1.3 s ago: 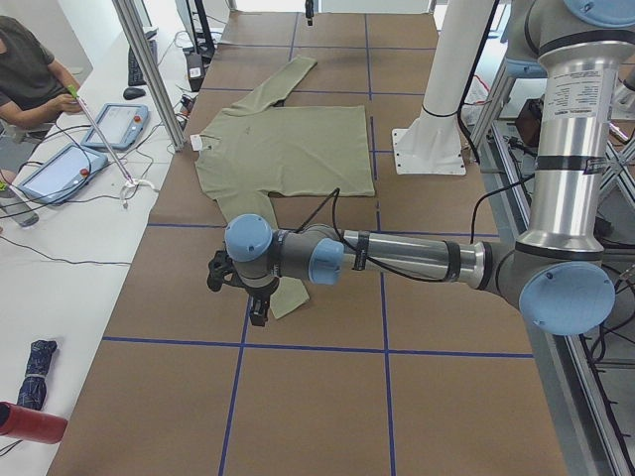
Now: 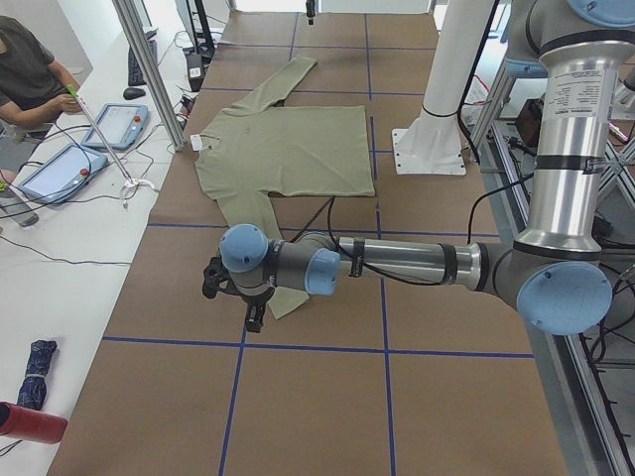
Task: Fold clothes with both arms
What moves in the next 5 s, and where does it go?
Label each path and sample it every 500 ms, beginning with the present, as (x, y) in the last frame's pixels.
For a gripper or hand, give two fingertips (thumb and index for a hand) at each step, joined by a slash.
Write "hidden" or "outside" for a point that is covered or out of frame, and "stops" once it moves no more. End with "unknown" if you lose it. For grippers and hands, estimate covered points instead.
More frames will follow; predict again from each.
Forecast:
robot's left gripper: (259, 323)/(267, 289) (257, 313)/(267, 279) (250, 303)/(263, 271) (252, 306)/(265, 274) (253, 305)/(265, 273) (253, 305)/(265, 273) (253, 305)/(265, 273) (252, 303)/(266, 272) (252, 296)/(266, 265) (251, 293)/(265, 262) (251, 291)/(265, 260)
robot's right gripper: (312, 25)/(314, 18) (312, 27)/(313, 20) (304, 40)/(306, 32) (301, 52)/(304, 45) (298, 57)/(301, 50) (299, 60)/(302, 53) (300, 60)/(301, 58) (298, 56)/(298, 56) (288, 56)/(289, 55) (275, 93)/(275, 92) (263, 144)/(264, 144)

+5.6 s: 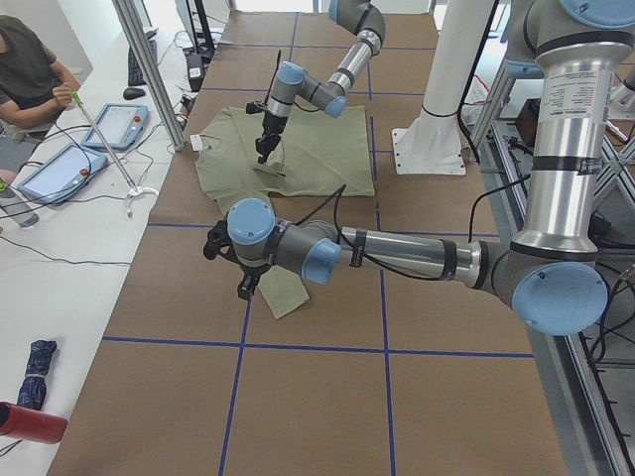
black computer mouse: (134, 93) (126, 94) (118, 94) stops
human hand on the left: (69, 89)/(73, 95) (85, 92)/(92, 94) (101, 95)/(110, 93) (110, 97)/(120, 92) stops
robot's left gripper: (251, 291)/(265, 260) (261, 294)/(271, 264) (269, 315)/(276, 287) (277, 316)/(282, 292) (279, 317)/(284, 295) (279, 320)/(283, 300) (280, 315)/(282, 304) (283, 290)/(284, 290) (281, 217)/(281, 216) (283, 122)/(283, 121) (276, 90)/(276, 89)
robot's right gripper: (261, 163)/(262, 162) (254, 160)/(266, 157) (261, 131)/(274, 131) (264, 92)/(276, 92) (268, 76)/(279, 75) (269, 76)/(280, 75) (269, 76)/(280, 74) (270, 76)/(280, 74) (275, 66)/(284, 64) (286, 48)/(292, 45) (289, 45)/(295, 42)

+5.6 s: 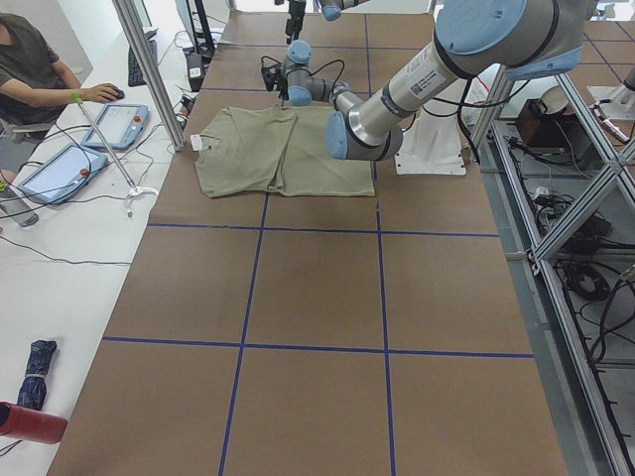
human hand on the left: (110, 97)/(120, 92) (108, 97)/(117, 92) (105, 96)/(114, 92) (98, 95)/(106, 92) (66, 87)/(71, 93) (72, 99)/(79, 106) stops
robot's left gripper: (280, 94)/(279, 93) (299, 108)/(293, 89) (311, 131)/(307, 110) (318, 150)/(314, 130) (319, 159)/(315, 139) (320, 162)/(316, 142) (320, 163)/(316, 142) (320, 164)/(316, 143) (320, 164)/(316, 143) (322, 167)/(318, 146) (345, 179)/(338, 161)
robot's right gripper: (290, 45)/(296, 42) (293, 54)/(301, 51) (320, 82)/(328, 77) (347, 94)/(355, 90) (364, 103)/(371, 98) (365, 110)/(372, 104) (363, 110)/(370, 105) (361, 110)/(367, 105) (361, 110)/(364, 108) (360, 107)/(360, 107) (359, 103)/(359, 103)

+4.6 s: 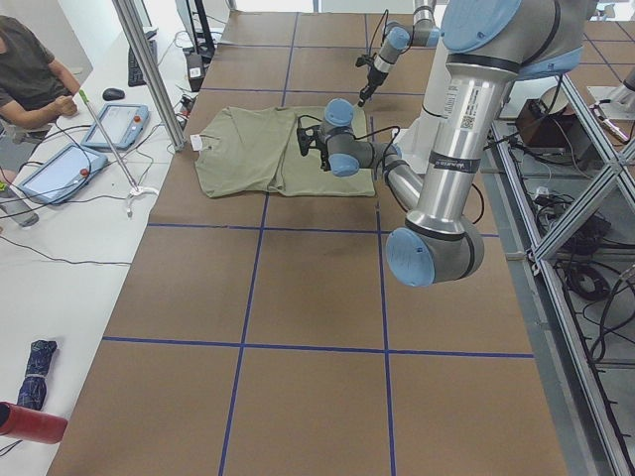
olive green long-sleeved shirt: (282, 152) (282, 152) (282, 152) (282, 152) (282, 152) (287, 150) (294, 148) (298, 146) (287, 150) (278, 152) (272, 151)
human hand on the left: (71, 99)/(76, 106) (71, 96)/(77, 103) (72, 93)/(78, 100) (72, 93)/(78, 99) (67, 100)/(74, 100) (62, 107)/(68, 107) (57, 113)/(62, 117) (53, 119)/(57, 125) stops
robot's left gripper: (323, 167)/(318, 147) (348, 181)/(341, 163) (367, 192)/(359, 177) (373, 197)/(366, 185) (372, 193)/(371, 191) (375, 186)/(375, 186) (389, 178)/(389, 177) (389, 160)/(389, 160) (357, 151)/(356, 151) (294, 160)/(294, 160) (260, 171)/(260, 171)
robot's right gripper: (360, 106)/(360, 106) (359, 103)/(359, 102) (359, 102)/(359, 102) (359, 103)/(359, 103) (359, 103)/(359, 103) (360, 101)/(360, 101) (379, 94)/(380, 94) (376, 87)/(377, 87) (354, 85)/(354, 84) (301, 83)/(301, 83) (268, 90)/(269, 90)

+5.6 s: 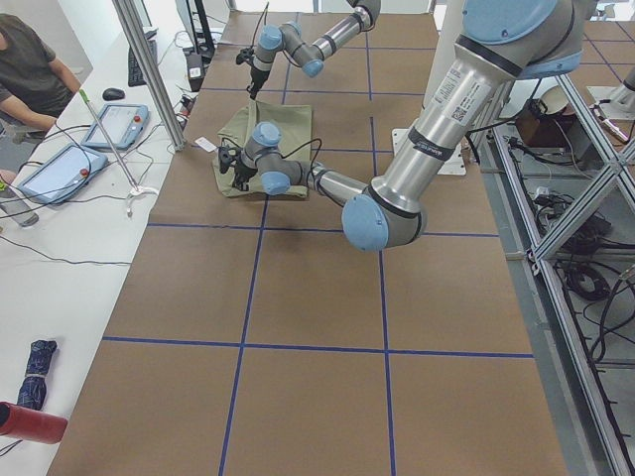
olive green long-sleeved shirt: (265, 151) (264, 151) (264, 151) (264, 151) (264, 151) (264, 151) (264, 151) (264, 151) (264, 150) (264, 150) (286, 142)
robot's left gripper: (236, 186)/(236, 185) (231, 188)/(231, 188) (231, 189)/(231, 189) (231, 194)/(230, 184) (231, 193)/(230, 180) (231, 192)/(230, 178) (232, 190)/(231, 176) (232, 190)/(231, 176) (232, 189)/(231, 176) (232, 186)/(231, 173) (248, 179)/(248, 164)
robot's right gripper: (253, 98)/(254, 98) (250, 102)/(250, 101) (249, 102)/(250, 102) (246, 104)/(251, 99) (260, 96)/(269, 90) (292, 98)/(303, 94) (301, 106)/(312, 102) (303, 109)/(313, 105) (305, 110)/(311, 108) (309, 106)/(309, 106) (338, 89)/(338, 89)

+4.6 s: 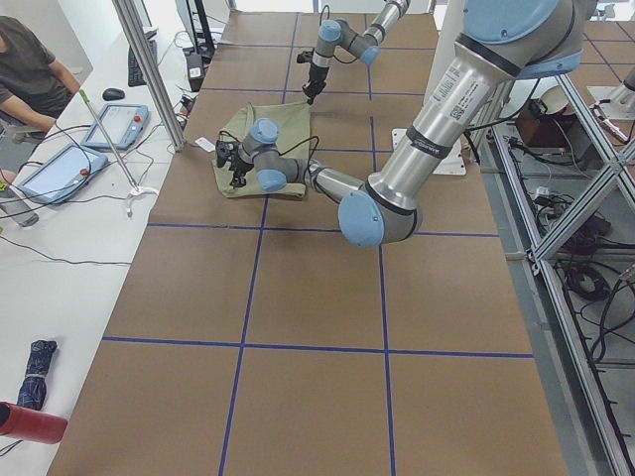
olive green long-sleeved shirt: (264, 150) (289, 141) (315, 131) (340, 122) (343, 121) (343, 121) (343, 121) (342, 122) (341, 123) (328, 132) (317, 140)
robot's left gripper: (232, 185)/(232, 171) (253, 178)/(252, 162) (298, 165)/(294, 145) (328, 158)/(321, 140) (332, 159)/(324, 143) (335, 167)/(328, 153) (340, 168)/(334, 157) (337, 169)/(333, 160) (325, 168)/(325, 168) (300, 171)/(300, 171) (241, 173)/(240, 172)
robot's right gripper: (310, 105)/(310, 105) (343, 88)/(343, 87) (385, 85)/(385, 85) (409, 89)/(410, 89) (412, 94)/(419, 84) (378, 88)/(390, 81) (348, 89)/(362, 85) stops

